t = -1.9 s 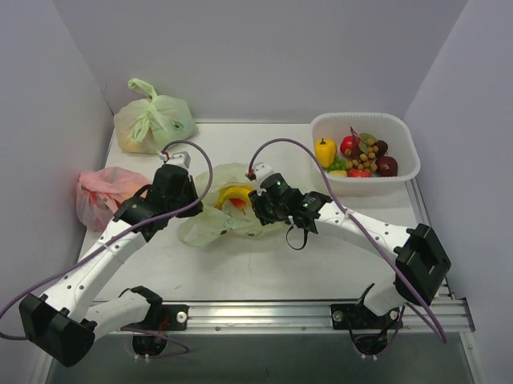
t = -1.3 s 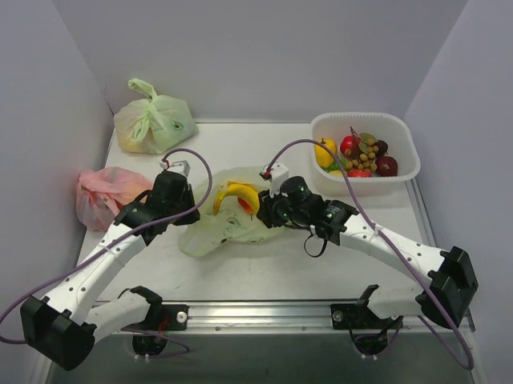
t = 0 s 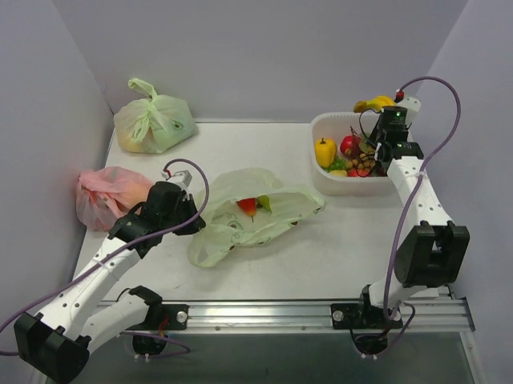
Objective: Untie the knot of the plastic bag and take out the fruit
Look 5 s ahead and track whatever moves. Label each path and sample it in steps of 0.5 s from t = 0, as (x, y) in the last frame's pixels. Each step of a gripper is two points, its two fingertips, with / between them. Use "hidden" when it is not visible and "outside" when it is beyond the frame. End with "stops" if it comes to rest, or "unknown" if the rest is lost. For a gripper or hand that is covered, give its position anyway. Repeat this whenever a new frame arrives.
untied light green plastic bag: (250, 214) (251, 214) (251, 214) (250, 220) (246, 227) (246, 229) (247, 224) (258, 216) (260, 216) (251, 222) (251, 223)
yellow banana bunch: (378, 107) (375, 149) stops
red-orange pear: (248, 206) (248, 206) (248, 206) hidden hidden (252, 212) (246, 213) (249, 211) (258, 212) (262, 215) (264, 215)
robot's left gripper: (203, 224)/(204, 224) (206, 224)/(207, 224) (207, 225)/(208, 225) (210, 232)/(211, 232) (215, 244)/(216, 244) (215, 246)/(216, 246) (219, 243)/(220, 243) (223, 209)/(224, 209) (223, 240)/(224, 240) (205, 248)/(219, 250) (202, 222)/(231, 230)
robot's right gripper: (379, 138)/(385, 141) (384, 137)/(406, 148) (329, 133)/(355, 136) (247, 210)/(263, 198) (237, 248)/(247, 243) (239, 221)/(255, 214) (233, 215)/(252, 206) (246, 208)/(266, 200) (265, 215)/(286, 208) (272, 224)/(286, 219) (282, 221)/(282, 221)

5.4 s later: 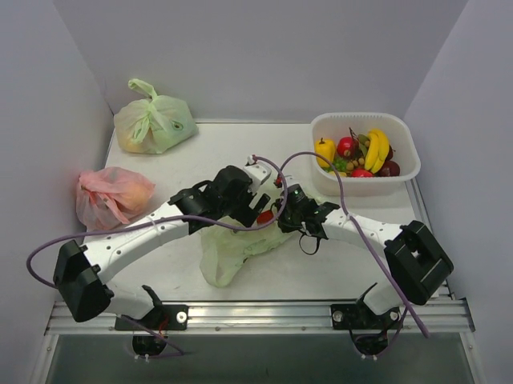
untied light green plastic bag: (250, 227) (243, 220) (253, 218) (264, 224) (262, 239) (258, 239) (256, 238) (249, 242) stops
red-orange pear: (265, 216) (261, 214) (269, 210) (263, 226) (255, 245) (251, 247) (256, 243) (258, 242) stops
green pear: hidden (267, 204) (272, 201) (278, 208) (273, 215) (263, 216) (259, 214) (258, 214) (258, 214) hidden hidden
robot's left gripper: (232, 194)/(255, 212) (245, 183)/(251, 187) (252, 184)/(252, 184) (249, 194)/(249, 194) (250, 213)/(250, 213) (232, 211)/(232, 211) (230, 213)/(230, 213) stops
robot's right gripper: (279, 225)/(279, 225) (277, 226)/(277, 226) (290, 214)/(290, 214) (291, 207)/(295, 206) (276, 218)/(286, 214) (269, 235)/(284, 232) (265, 229)/(276, 225) (264, 277)/(269, 273) (260, 250)/(272, 241) (251, 242)/(271, 235) (251, 239)/(266, 234)

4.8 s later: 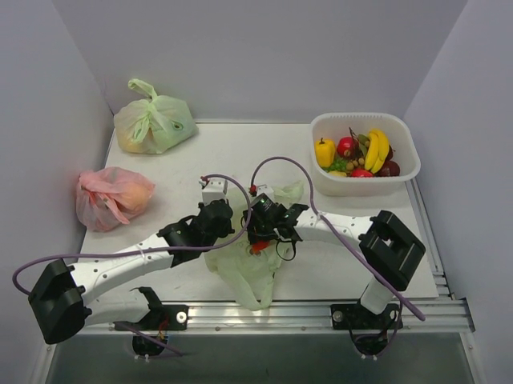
untied light green plastic bag: (250, 242) (245, 241) (244, 236) (244, 238) (244, 238) (240, 241) (241, 241) (242, 241) (241, 240) (241, 244) (238, 245)
red-orange pear: (260, 243) (260, 235) (310, 160) (341, 164) hidden (343, 157) stops
green pear: hidden hidden (248, 212) (249, 214) (249, 214) (248, 214) hidden hidden (245, 223) (233, 244) (227, 249)
robot's left gripper: (228, 215)/(228, 215) (221, 211)/(221, 211) (219, 209)/(219, 209) (222, 214)/(222, 214) (224, 216)/(224, 216) (225, 215)/(225, 215) (226, 218)/(226, 218) (226, 218)/(226, 218) (226, 222)/(226, 222) (229, 218)/(229, 218) (224, 223)/(224, 223)
robot's right gripper: (251, 239)/(265, 235) (252, 228)/(266, 222) (306, 152)/(324, 151) (339, 149)/(362, 156) (309, 159)/(332, 161) (250, 224)/(270, 214) (249, 198)/(271, 177) (249, 202)/(266, 184) (253, 209)/(253, 209) (255, 215)/(255, 215) (261, 206)/(280, 195)

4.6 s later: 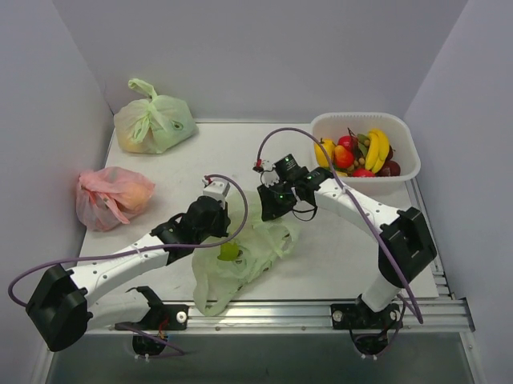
untied light green plastic bag: (241, 246) (237, 245) (231, 244) (227, 243) (222, 242) (219, 236) (227, 234) (230, 236) (235, 241) (243, 248) (245, 255)
green pear: (229, 250) (227, 249) (225, 244) (227, 242) (237, 229) (283, 188) (354, 147) (357, 166) (354, 170) stops
robot's left gripper: (228, 220)/(228, 220) (222, 222)/(222, 222) (212, 221)/(212, 221) (210, 228)/(210, 228) (204, 225)/(204, 225) (199, 212)/(199, 212) (210, 214)/(210, 214) (212, 214)/(212, 214) (214, 213)/(214, 213) (232, 226)/(235, 229) (178, 197)/(207, 202)
robot's right gripper: (262, 220)/(265, 219) (253, 204)/(272, 193) (224, 243)/(243, 233) (212, 247)/(231, 237) (225, 239)/(240, 230) (260, 190)/(277, 181) (350, 137)/(372, 142) (362, 134)/(390, 144) (385, 149)/(419, 160) (392, 201)/(427, 211) (399, 213)/(435, 223)

